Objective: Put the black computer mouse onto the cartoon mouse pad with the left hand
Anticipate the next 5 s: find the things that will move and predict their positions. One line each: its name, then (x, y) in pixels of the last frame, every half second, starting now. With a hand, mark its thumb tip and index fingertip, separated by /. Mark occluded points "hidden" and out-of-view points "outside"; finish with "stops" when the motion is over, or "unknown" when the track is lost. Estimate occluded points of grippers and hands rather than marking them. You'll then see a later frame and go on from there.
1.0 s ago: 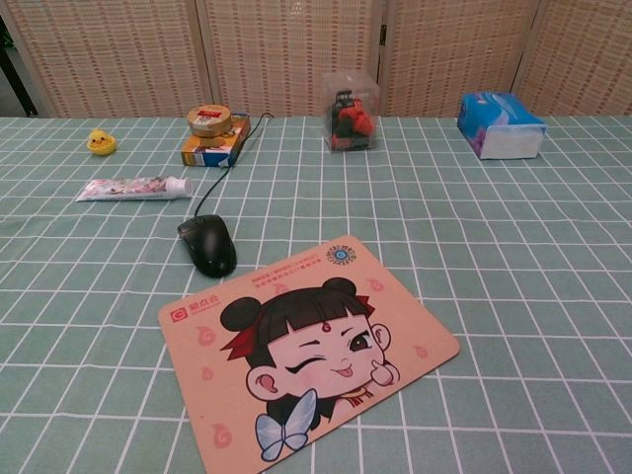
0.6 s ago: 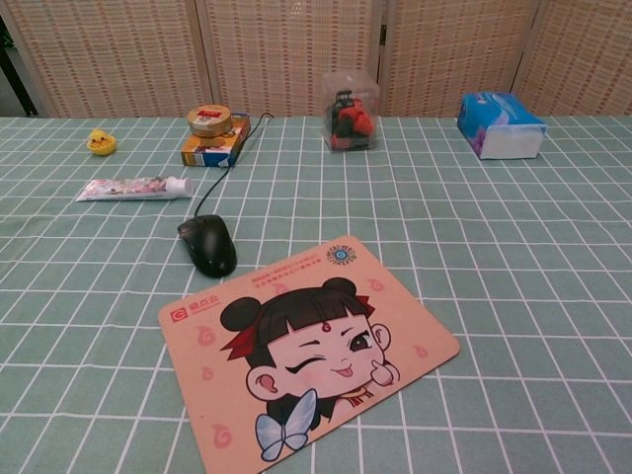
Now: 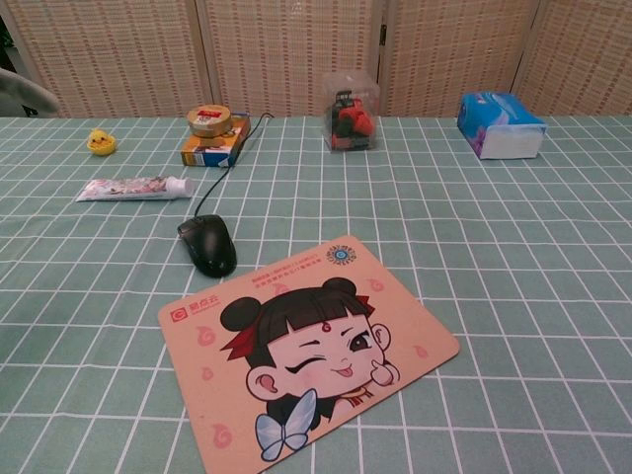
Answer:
left robot hand: (0, 202)/(59, 110) (96, 249)/(204, 164) (154, 264)/(258, 210) (158, 245)/(247, 210) (162, 244)/(246, 216) (170, 256)/(250, 228) (173, 259)/(241, 236) (175, 263)/(237, 241) (184, 263)/(232, 241) (189, 263)/(230, 243) (194, 263)/(235, 242)

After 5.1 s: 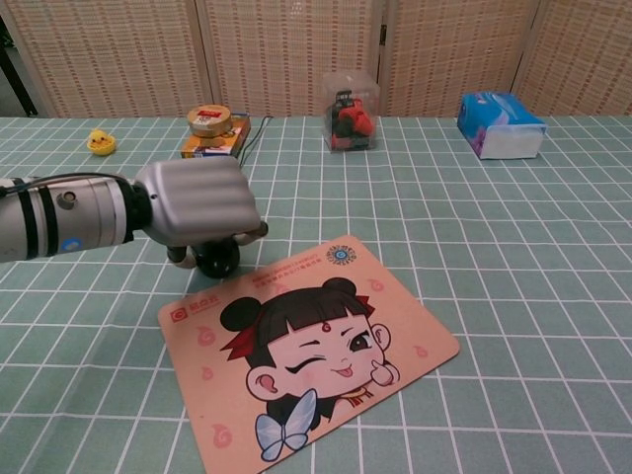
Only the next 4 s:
black computer mouse: (214, 245) (209, 258) (235, 292) (273, 307) (294, 323) (301, 328) stops
left robot hand: (196, 263)/(236, 242) (186, 280)/(234, 260) (209, 311)/(261, 290) (255, 332)/(304, 306) (276, 350)/(326, 319) (268, 348)/(335, 308) (230, 324)/(329, 269) (159, 260)/(243, 198) (0, 227)/(59, 150)

